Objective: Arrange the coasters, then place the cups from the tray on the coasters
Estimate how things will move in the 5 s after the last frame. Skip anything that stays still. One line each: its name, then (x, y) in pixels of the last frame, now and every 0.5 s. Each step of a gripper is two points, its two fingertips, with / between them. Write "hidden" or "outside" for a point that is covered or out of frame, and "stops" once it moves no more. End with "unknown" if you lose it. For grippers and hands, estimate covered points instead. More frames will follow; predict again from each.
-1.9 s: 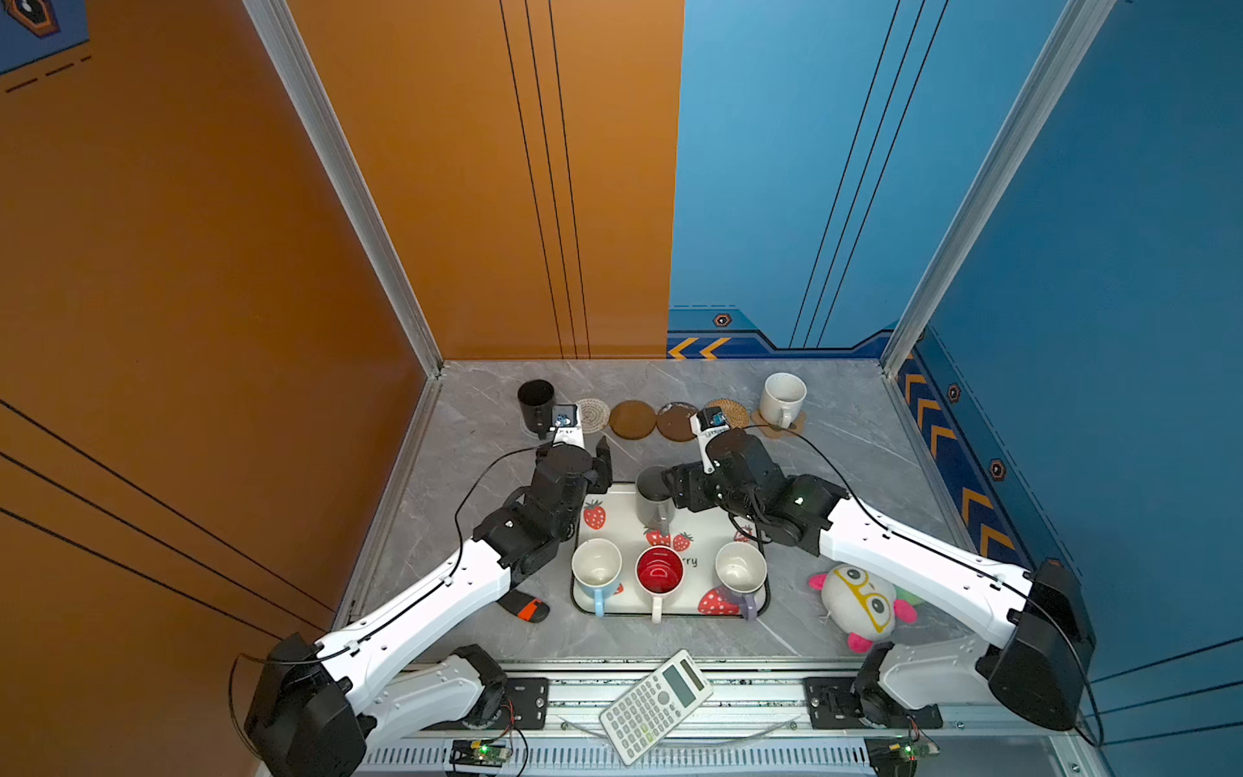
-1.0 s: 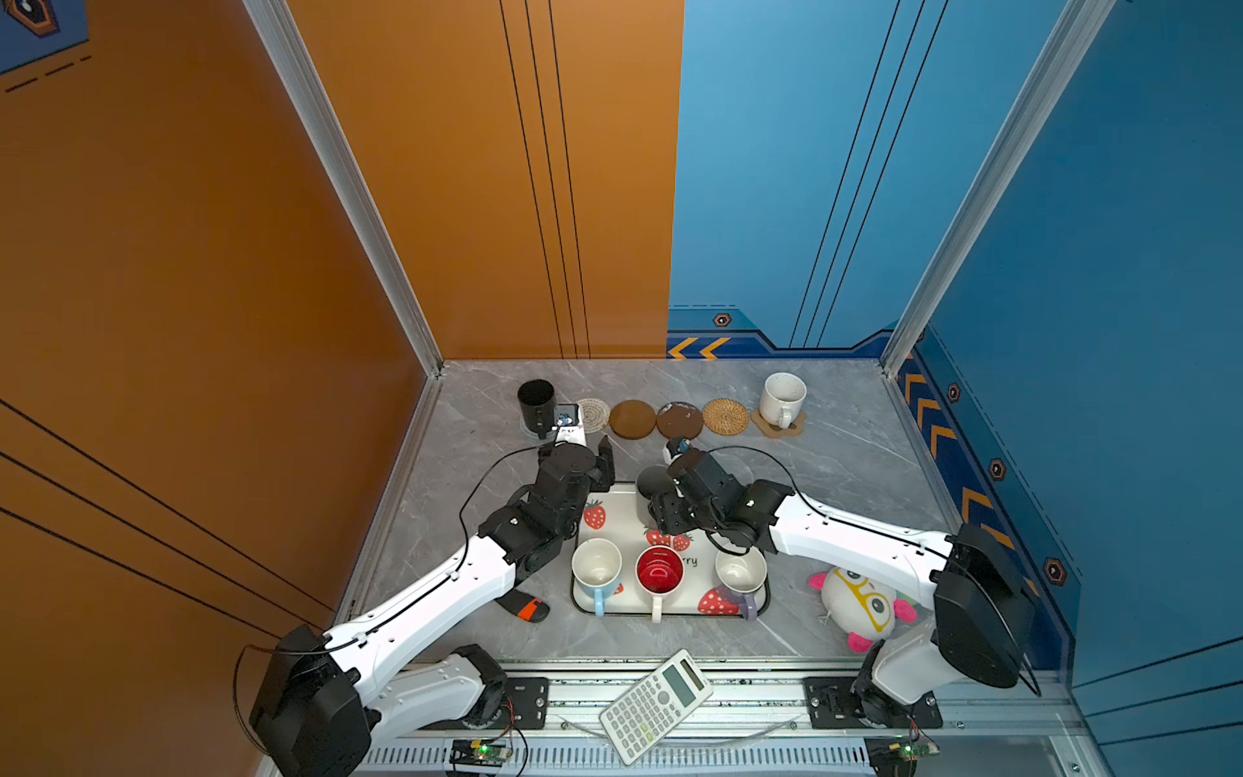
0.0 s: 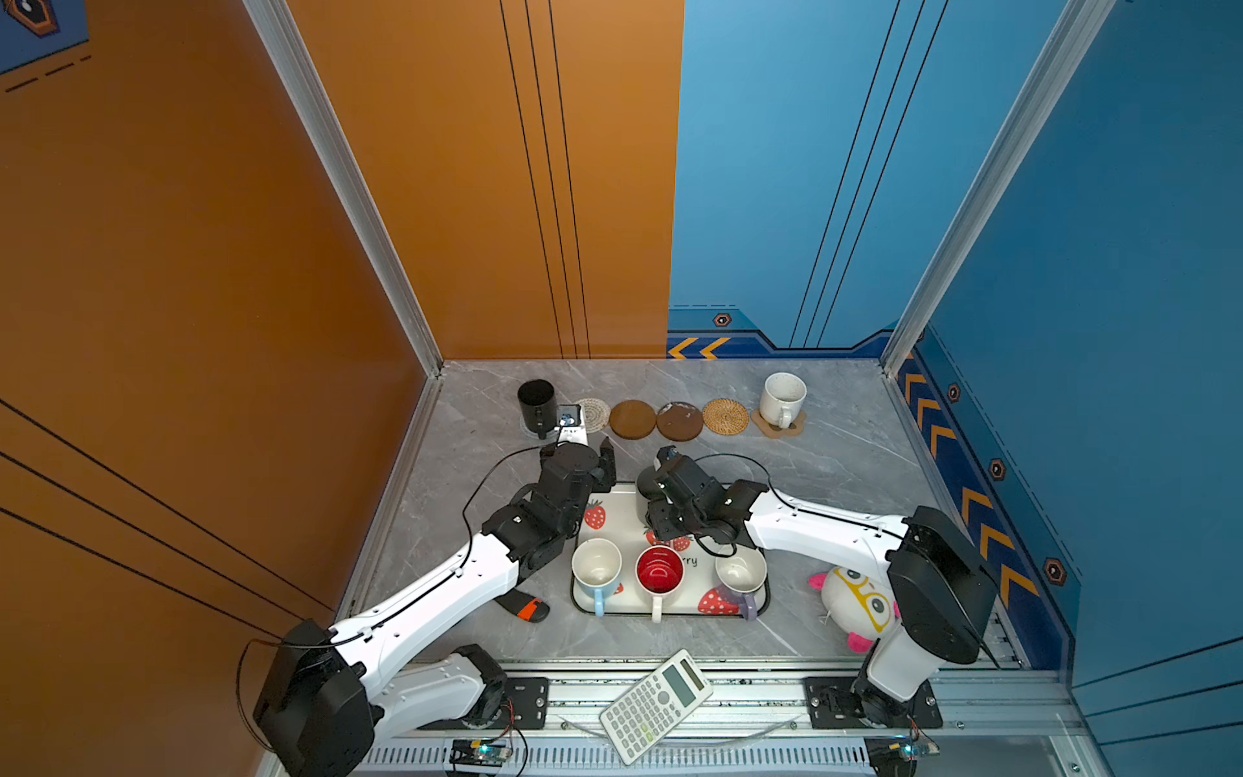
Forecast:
grey mug: (655, 499) (655, 499) (654, 499) (653, 497) (653, 497) (654, 495) (656, 494) (659, 495) (662, 493) (674, 475) (701, 430)
robot's right gripper: (650, 518)/(674, 511) (652, 517)/(675, 511) (653, 515)/(675, 509) (652, 515)/(673, 510) (654, 515)/(671, 511) (658, 516)/(666, 514) (660, 515)/(664, 514) (668, 517)/(673, 516) (670, 513)/(674, 511) (679, 499)/(684, 497) (702, 460)/(706, 459)

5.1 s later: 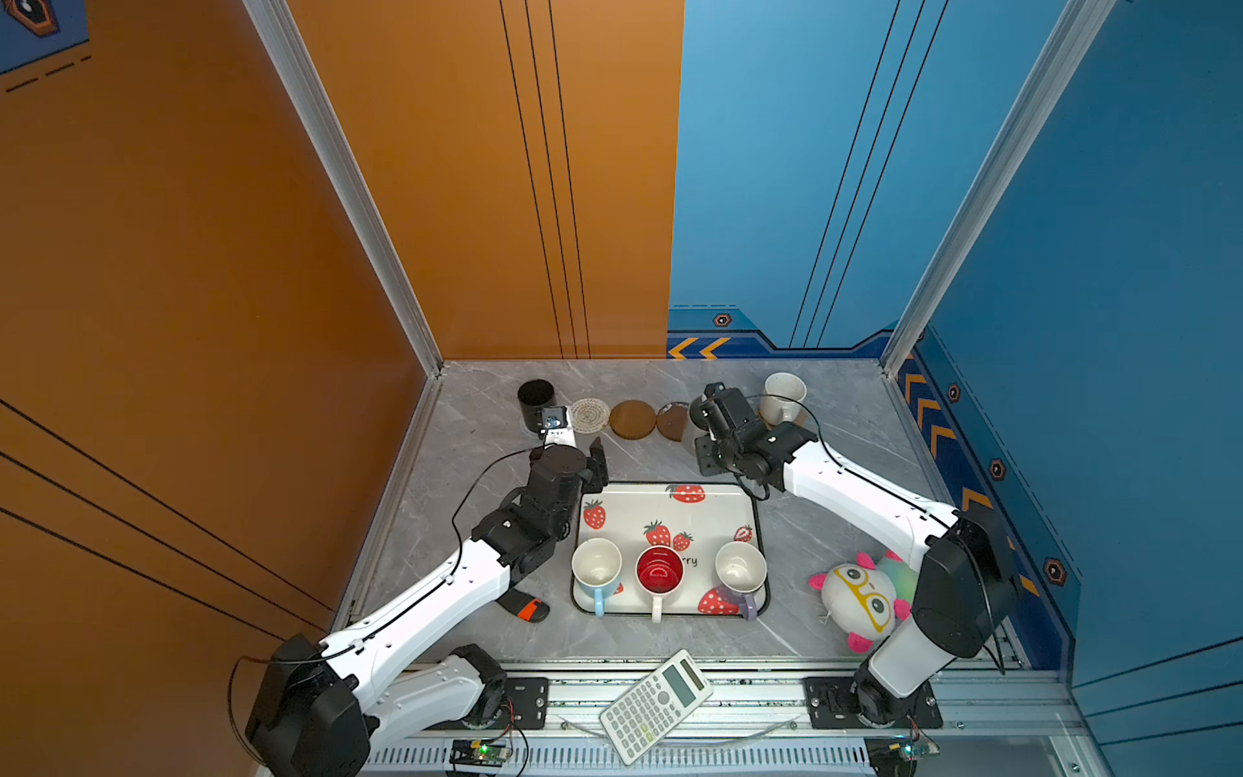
grey mug: (707, 422) (723, 396) (729, 387) (729, 394) stops
robot's right gripper: (708, 449)/(713, 448) (722, 414)/(727, 414) (727, 402)/(731, 402) (728, 409)/(733, 409) (726, 417)/(730, 417) (729, 416)/(733, 416) (729, 417)/(734, 417) (729, 418)/(734, 418) (722, 414)/(747, 414) (733, 405)/(769, 404) (713, 392)/(757, 390)

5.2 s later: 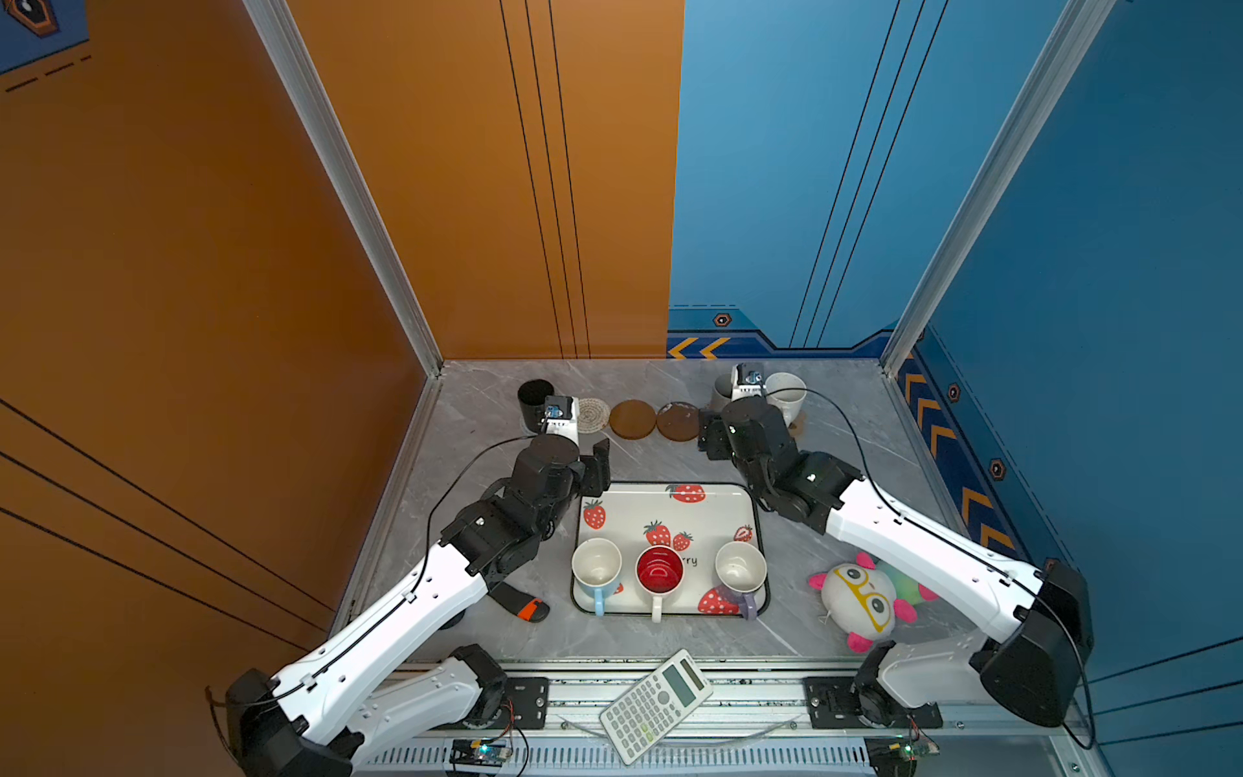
robot's left gripper: (570, 441)/(609, 444) (590, 466)/(628, 477) (592, 536)/(625, 549) (571, 585)/(605, 594) (572, 595)/(611, 604) (575, 599)/(611, 604) (579, 597)/(608, 600) (585, 598)/(605, 600) (593, 598)/(600, 599) stops
robot's right gripper: (704, 412)/(747, 412) (708, 429)/(750, 433) (707, 431)/(748, 435) (704, 430)/(745, 435) stops

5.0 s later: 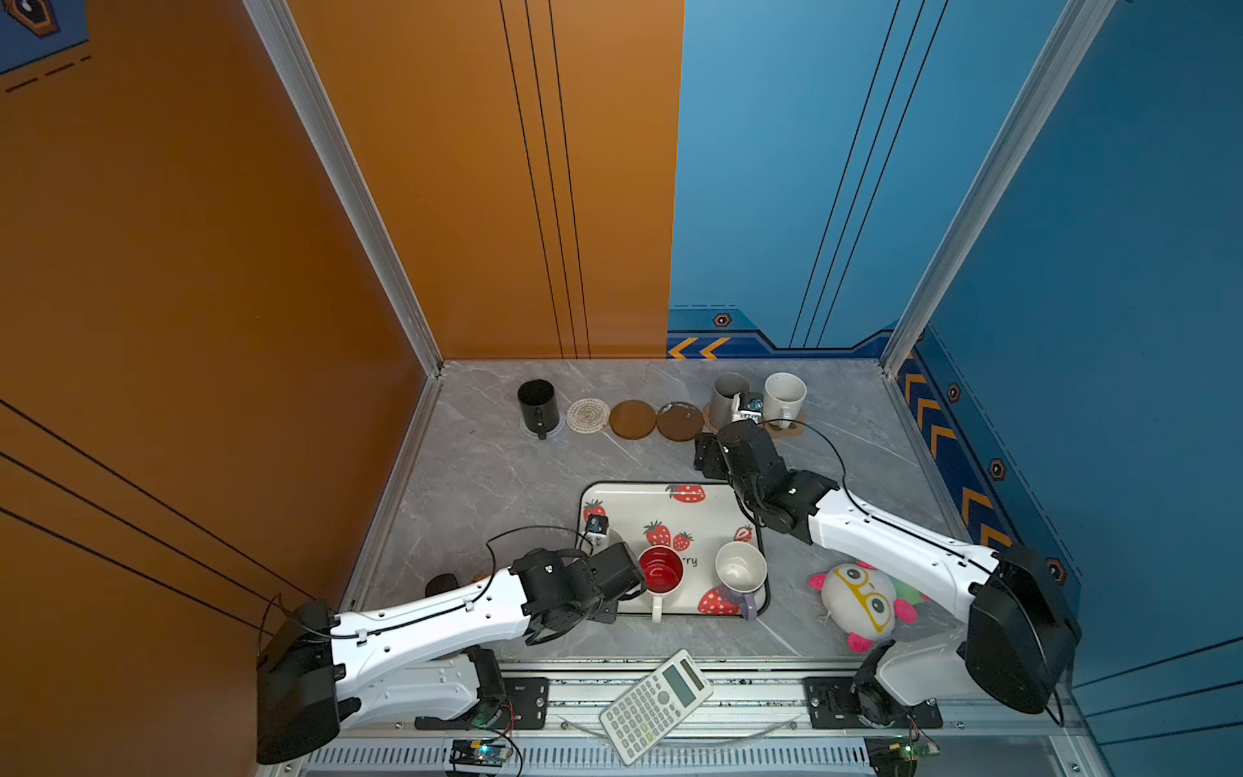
light blue mug: (600, 557) (594, 507) (588, 466) hidden hidden hidden hidden hidden hidden hidden (585, 398)
robot's left gripper: (592, 588)/(600, 589) (587, 538)/(594, 540) (588, 501)/(595, 501) (594, 472)/(601, 473) (605, 438)/(612, 438) (605, 415)/(612, 415) (607, 411)/(613, 410) (594, 414)/(599, 414) (588, 416)/(594, 415) stops
robot's right gripper: (699, 437)/(738, 441) (699, 437)/(737, 442) (708, 440)/(746, 446) (705, 438)/(742, 443) (707, 437)/(744, 443) (713, 436)/(750, 443) (721, 437)/(758, 445) stops

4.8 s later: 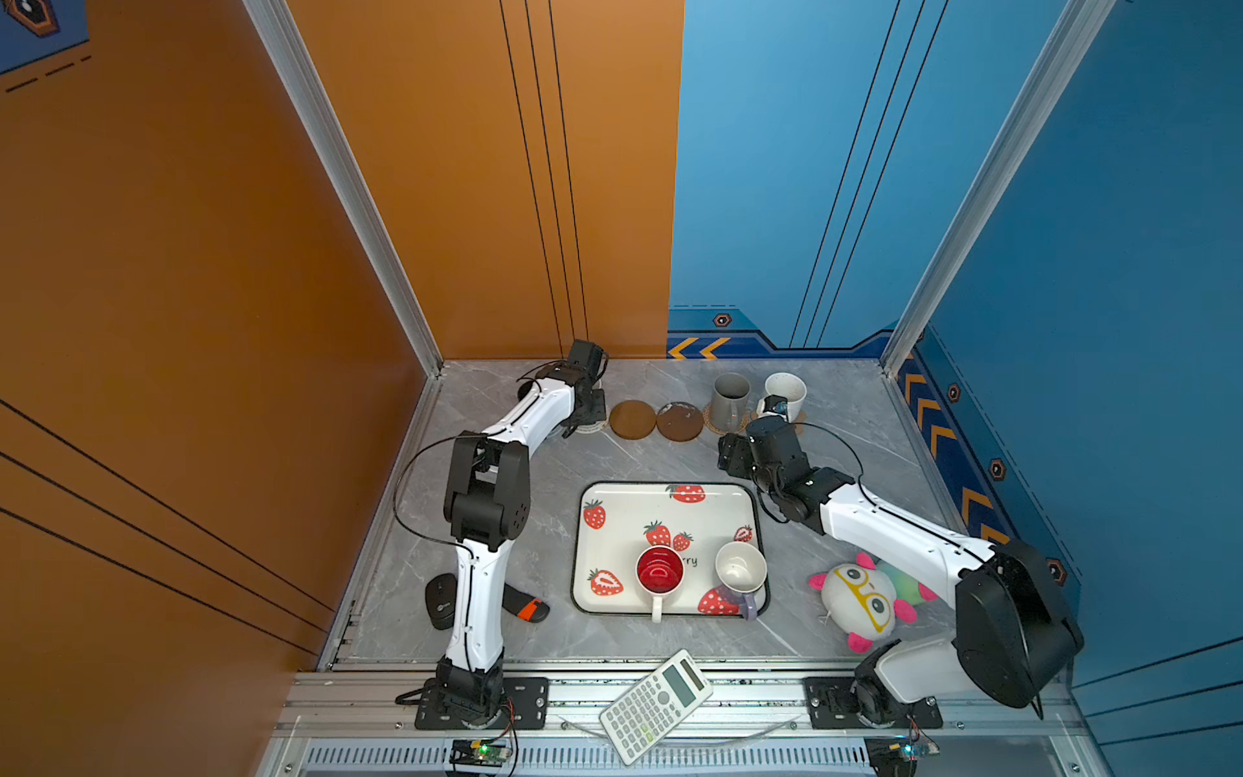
robot's left gripper: (582, 415)/(588, 415) (582, 416)/(588, 415) (581, 417)/(590, 417) (576, 418)/(598, 416) (580, 404)/(604, 404) (586, 405)/(623, 408) (576, 436)/(619, 442) (590, 440)/(633, 446) (602, 441)/(644, 449) stops
robot's right gripper: (722, 442)/(758, 449) (722, 442)/(758, 449) (723, 443)/(758, 450) (723, 443)/(758, 450) (724, 439)/(760, 447) (710, 447)/(749, 452) (717, 445)/(761, 448) (753, 498)/(802, 496) (749, 570)/(795, 561) (744, 605)/(781, 594) (739, 607)/(763, 601)

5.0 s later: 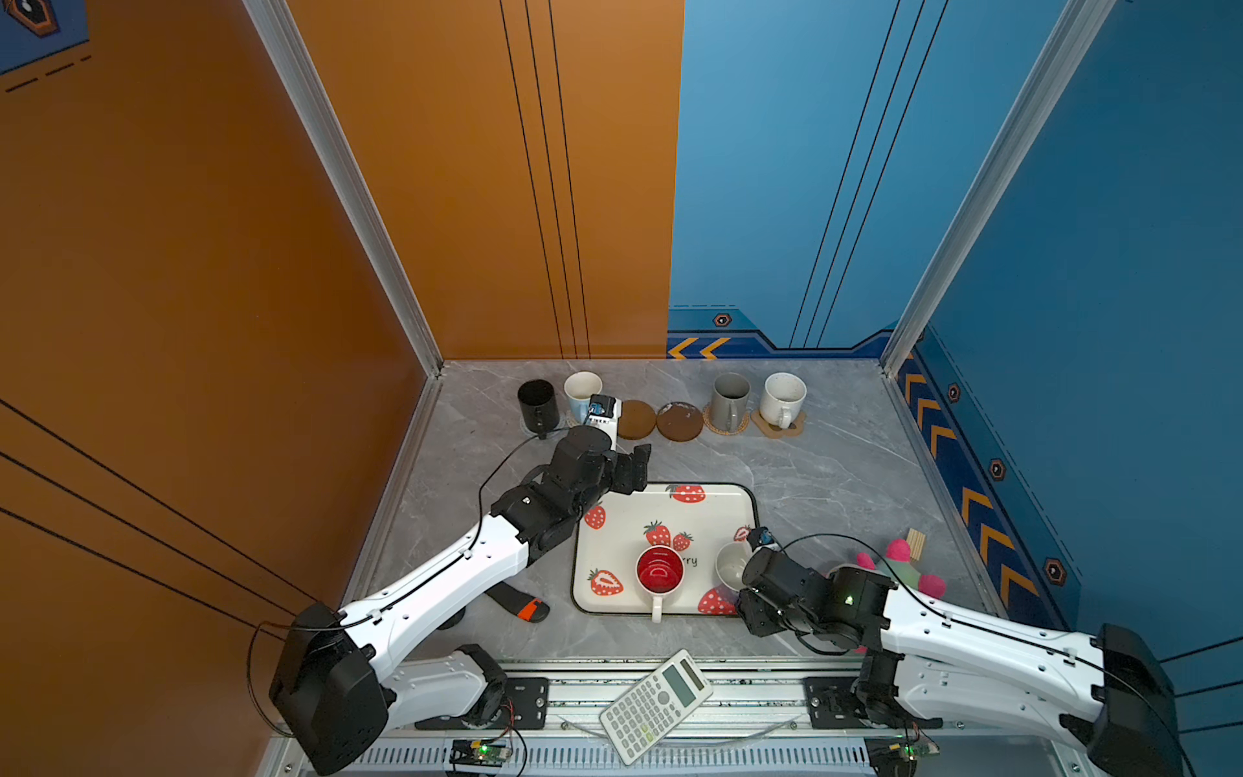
lavender mug: (740, 573) (745, 565) (750, 557) (743, 529) (707, 491) (685, 445) (676, 421) (670, 406) stops
robot's left gripper: (606, 441)/(649, 448) (605, 440)/(648, 448) (605, 440)/(648, 448) (604, 440)/(646, 447) (592, 439)/(634, 445) (577, 445)/(621, 450) (576, 445)/(620, 451) (571, 449)/(614, 453) stops
robot's right gripper: (739, 607)/(763, 601) (739, 605)/(754, 602) (751, 598)/(757, 596) (750, 568)/(755, 566) (711, 516)/(716, 514) (689, 478)/(694, 477) (676, 446)/(680, 446) (673, 429)/(678, 428) (679, 428)/(684, 428) stops

